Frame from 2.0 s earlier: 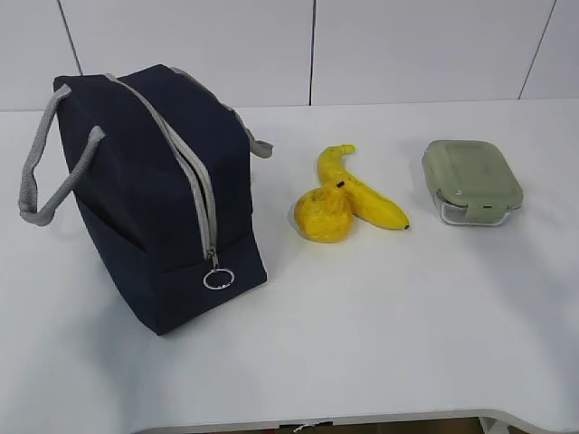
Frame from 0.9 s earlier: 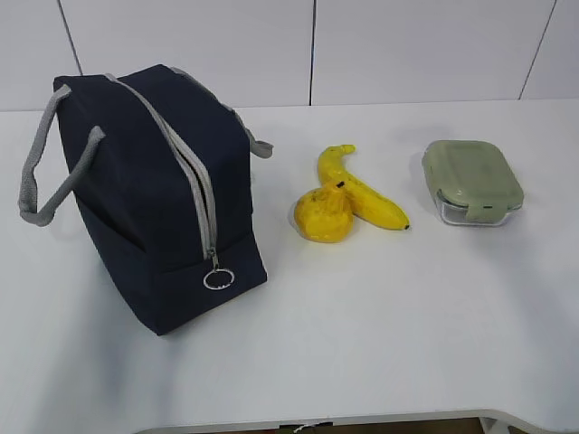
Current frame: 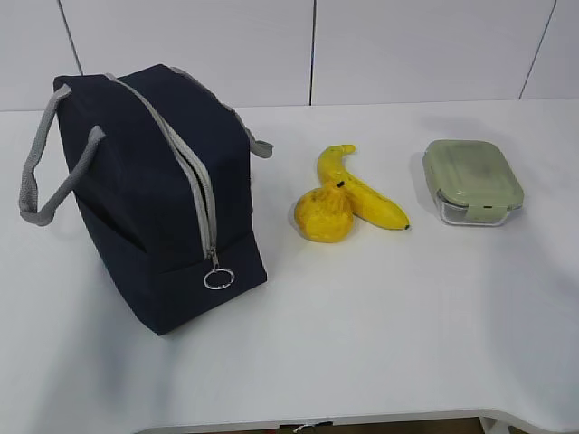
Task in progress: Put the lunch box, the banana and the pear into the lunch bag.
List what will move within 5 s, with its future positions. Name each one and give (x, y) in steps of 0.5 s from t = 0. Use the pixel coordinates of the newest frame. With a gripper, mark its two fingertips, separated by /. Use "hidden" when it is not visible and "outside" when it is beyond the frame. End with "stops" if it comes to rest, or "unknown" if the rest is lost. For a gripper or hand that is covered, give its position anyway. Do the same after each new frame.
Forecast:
robot's right gripper: outside (552, 138)/outside outside outside (564, 107)/(577, 140) (548, 121)/(559, 152) (524, 138)/(535, 167) (513, 144)/(523, 173) (498, 152)/(508, 182) (491, 155)/(500, 185) (476, 155)/(486, 185)

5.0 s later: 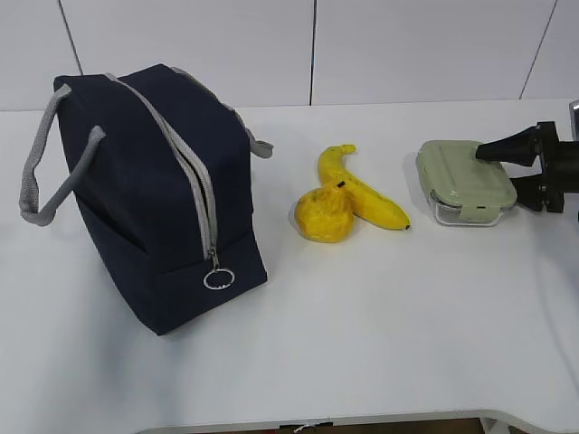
lunch box with green lid: (467, 182) (465, 182) (464, 182) (465, 183) (469, 184) (475, 166) (463, 134) (437, 93) (411, 52) (386, 34) (373, 36)
robot's left gripper: outside outside outside outside outside outside outside outside (12, 147)/(37, 96) (40, 176)/(68, 129) (56, 140)/(79, 92)
robot's right gripper: (476, 155)/(486, 185) (477, 162)/(485, 185) (477, 165)/(484, 184) (478, 164)/(486, 184) (481, 163)/(489, 183) (485, 154)/(494, 174) (495, 110)/(503, 133) (476, 55)/(485, 80) (428, 9)/(437, 36) outside/(402, 22) outside/(393, 25)

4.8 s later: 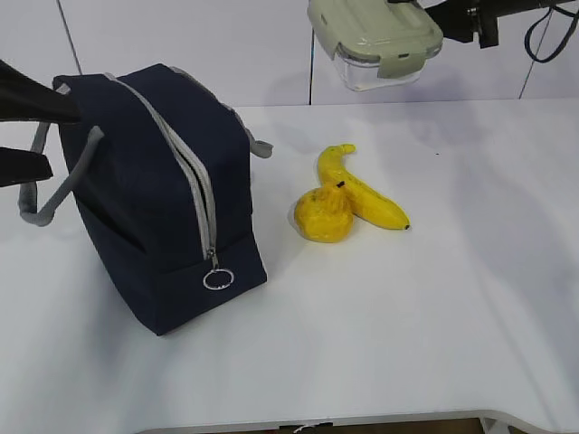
navy lunch bag: (159, 198) (159, 198) (159, 198) (156, 197) (155, 196) (157, 195) (157, 195) (163, 192) (172, 191) (181, 192) (185, 193)
lunch box with green lid: (375, 36) (372, 36) (372, 36) (372, 36) (375, 25) (361, 28) (292, 59) (255, 45) (226, 51) (199, 63) (195, 90)
robot's left gripper: (48, 164)/(73, 116) (51, 114)/(79, 69) (49, 117)/(85, 78) (68, 155)/(109, 125) (84, 148)/(112, 126) (98, 141)/(106, 134) (101, 136)/(103, 135) (104, 130)/(105, 129) (121, 129)/(122, 128) (128, 128)/(129, 127) (128, 127)/(129, 126)
robot's right gripper: outside/(396, 24) outside/(393, 25) outside/(393, 25) outside/(393, 25) outside/(395, 13) outside/(392, 2) (299, 10)/(318, 35) outside/(285, 15) outside/(254, 8) (201, 4)/(235, 24) (199, 47)/(233, 59)

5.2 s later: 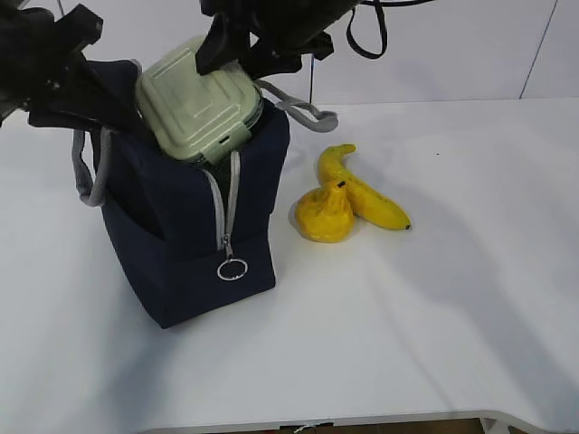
lunch box with green lid: (199, 102) (194, 126) (194, 139) (195, 156) (197, 175) (197, 184) (193, 188) (191, 191) (191, 192) hidden hidden
robot's left gripper: (128, 127)/(129, 126) (129, 125)/(131, 124) (134, 126)/(135, 125) (134, 126)/(136, 125) (134, 126)/(136, 125) (134, 126)/(136, 125) (130, 129)/(132, 128) (127, 132)/(129, 131) (124, 137)/(125, 136) stops
robot's right gripper: (200, 62)/(232, 71) (175, 99)/(205, 88) (177, 126)/(204, 111) (176, 149)/(203, 136) (181, 171)/(206, 156) (179, 179)/(204, 162) (170, 181)/(201, 162) (163, 132)/(194, 112) (184, 93)/(212, 68) (272, 44)/(307, 19) (372, 59)/(408, 48)

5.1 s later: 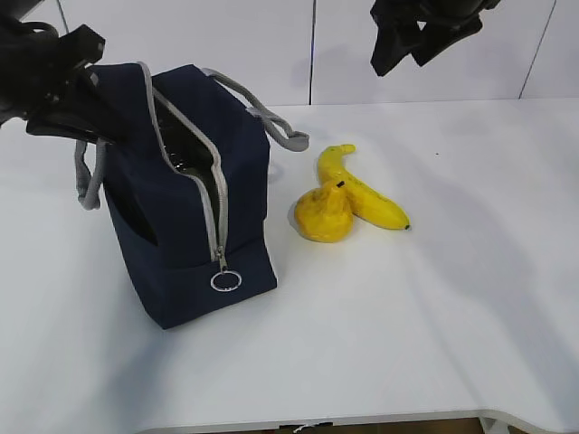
yellow banana: (359, 190) (359, 190) (359, 190) (359, 190) (359, 190) (359, 190) (359, 190) (359, 190) (359, 190) (356, 184) (352, 174)
robot's right gripper: (374, 67)/(409, 57) (349, 111)/(381, 103) (332, 132)/(362, 126) (324, 150)/(353, 143) (319, 162)/(352, 153) (318, 158)/(350, 150) (316, 169)/(347, 162) (313, 183)/(345, 176) (316, 183)/(343, 177) (320, 184)/(339, 180) (318, 160)/(337, 156)

